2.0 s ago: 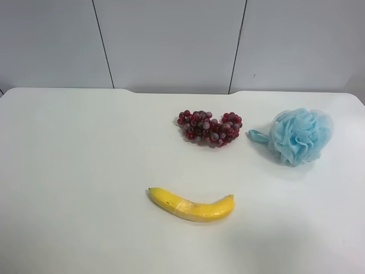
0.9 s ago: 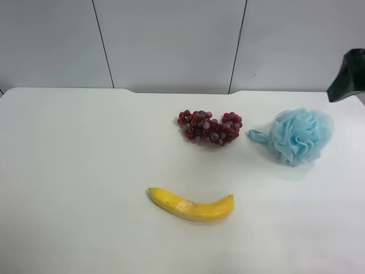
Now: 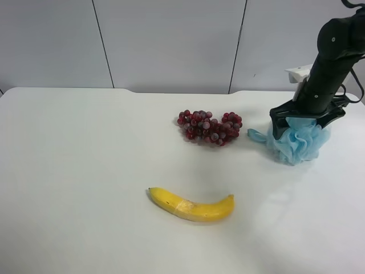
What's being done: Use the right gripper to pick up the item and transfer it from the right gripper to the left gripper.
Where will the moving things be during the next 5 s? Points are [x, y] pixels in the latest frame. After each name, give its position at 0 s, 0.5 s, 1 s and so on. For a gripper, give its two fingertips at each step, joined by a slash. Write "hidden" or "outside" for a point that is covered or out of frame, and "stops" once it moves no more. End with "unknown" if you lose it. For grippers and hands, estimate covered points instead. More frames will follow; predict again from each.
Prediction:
blue mesh bath sponge: [297, 138] [292, 138] [289, 112] [245, 105] [183, 109] [137, 115] [105, 105] [93, 96] [96, 92] [99, 91] [102, 90]
right gripper: [277, 139]/[321, 128] [295, 139]/[299, 136] [294, 114]/[298, 111] [255, 108]/[259, 105] [199, 112]/[204, 110] [157, 118]/[163, 116] [128, 110]/[134, 109] [116, 105]/[122, 104] [106, 102]/[120, 100] [90, 112]/[134, 101] [143, 123]/[185, 105]
left gripper: outside outside outside outside outside outside [59, 166]/[31, 111] [104, 153]/[73, 101] [107, 134]/[98, 119] [105, 131]/[99, 122] [104, 130]/[99, 122]

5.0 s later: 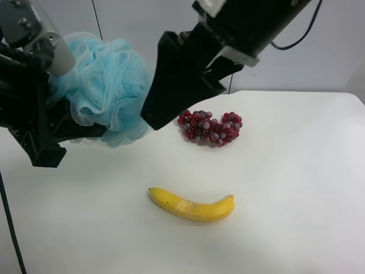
blue mesh bath sponge: [102, 90] [105, 90] [105, 90] [105, 90] [105, 90] [106, 90] [123, 105] [101, 109] [84, 127] [95, 131] [96, 136]
right gripper: [149, 124]/[189, 105] [240, 95]/[290, 78] [344, 235]/[364, 208] outside outside outside outside outside outside outside outside
left gripper: [104, 130]/[99, 122] [104, 130]/[99, 122] [104, 130]/[99, 122] [104, 130]/[99, 122] [104, 130]/[99, 122] [105, 130]/[100, 122] [122, 134]/[117, 129] [102, 132]/[98, 129] [85, 144]/[76, 140] [84, 130]/[51, 122] [52, 98]/[9, 91]

